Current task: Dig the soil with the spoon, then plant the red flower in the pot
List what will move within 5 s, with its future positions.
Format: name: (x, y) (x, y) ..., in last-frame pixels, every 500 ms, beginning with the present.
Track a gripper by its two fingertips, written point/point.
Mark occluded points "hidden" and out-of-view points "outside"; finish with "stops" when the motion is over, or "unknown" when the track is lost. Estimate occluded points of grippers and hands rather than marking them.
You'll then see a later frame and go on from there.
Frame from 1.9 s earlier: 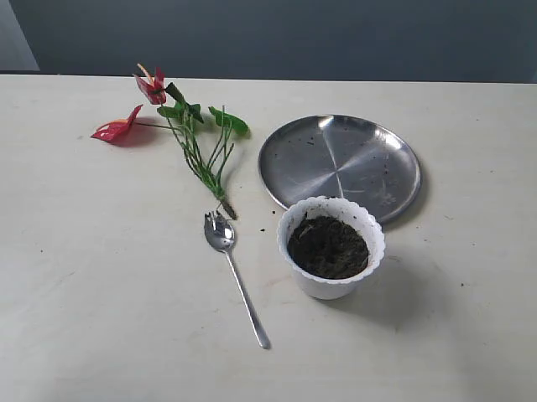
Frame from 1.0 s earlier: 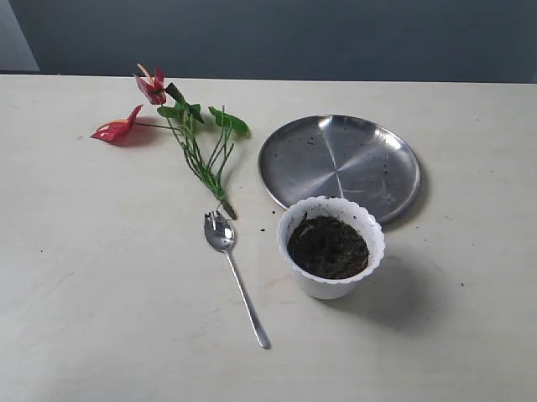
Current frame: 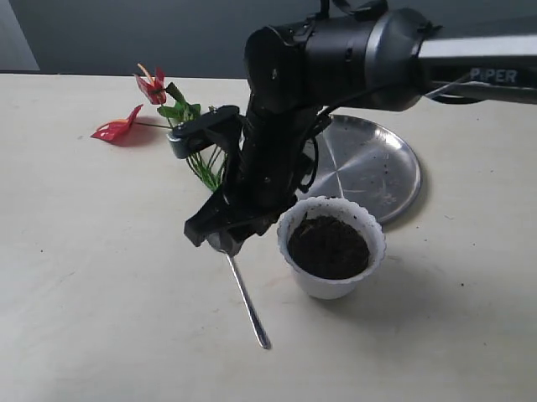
metal spoon: (235, 276) (235, 276) (235, 276) (233, 278) (230, 281) (221, 250) (209, 197) (294, 116) hidden (405, 134) (383, 159)
robot's right gripper: (225, 252)/(253, 231) (211, 260)/(237, 243) (213, 274)/(237, 258) (215, 277)/(239, 262) (228, 291)/(248, 277) (228, 298)/(230, 296) (224, 231)/(226, 229) (332, 130)/(333, 126) (451, 140)/(449, 136) (411, 134)/(408, 131) (379, 176)/(375, 174)

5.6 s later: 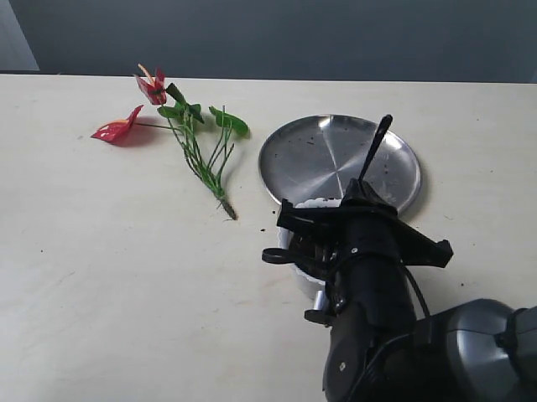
metal spoon: (357, 189) (357, 188) (359, 187) (365, 179) (367, 178) (365, 181) (364, 184) (367, 180) (373, 172) (374, 167) (370, 164)
robot's right gripper: (357, 189)/(354, 188) (359, 187)/(355, 186) (359, 191)/(356, 190) (368, 173)/(365, 171) (365, 187)/(362, 186) (369, 172)/(366, 171) (365, 191)/(362, 190) (367, 181)/(364, 180) (366, 182)/(363, 181) (445, 151)/(443, 148) (412, 121)/(413, 118)

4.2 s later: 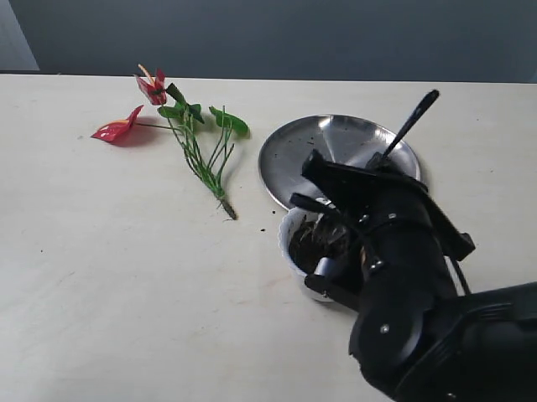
metal spoon: (376, 168) (372, 166) (369, 163) (362, 159) (344, 154) (339, 154) stops
red flower with green stems: (181, 137) (181, 137) (181, 137) (181, 137) (181, 137) (181, 137) (181, 137) (181, 137) (177, 120) (216, 88) (321, 48)
robot's right gripper: (379, 164)/(376, 162) (472, 131)/(471, 127) (397, 121)/(399, 119) (358, 164)/(359, 162) (347, 159)/(352, 148) (315, 117)/(328, 104) (198, 119)/(224, 105) (168, 145)/(193, 130) (181, 160)/(196, 152) (141, 35)/(146, 34) (306, 22)/(312, 19)

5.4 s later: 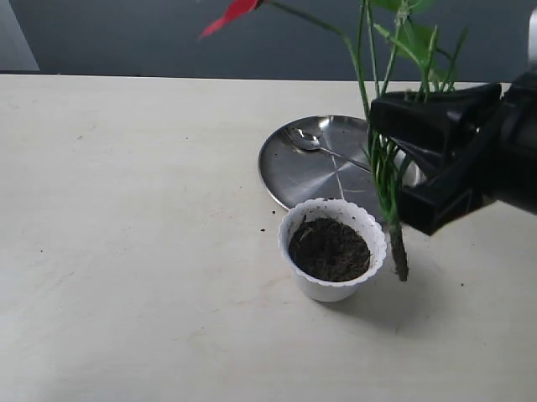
red flower with green stems: (378, 88) (447, 46) (451, 21) (446, 39) (457, 75) (351, 94) (302, 129) (294, 136) (296, 137) stops
robot's right gripper: (375, 112)/(381, 108) outside outside outside (429, 106)/(436, 102) (338, 139)/(343, 134) (297, 190)/(301, 186) (298, 191)/(302, 187) (299, 194)/(303, 190) (299, 196)/(303, 192) (295, 214)/(311, 200)

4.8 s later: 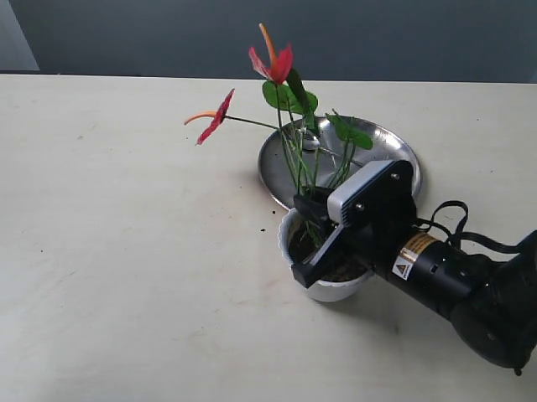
robot's right gripper: (297, 202)/(307, 194) (295, 216)/(313, 200) (299, 220)/(329, 196) (366, 213)/(371, 208) (434, 216)/(435, 216) (450, 200)/(450, 199) outside outside outside outside outside

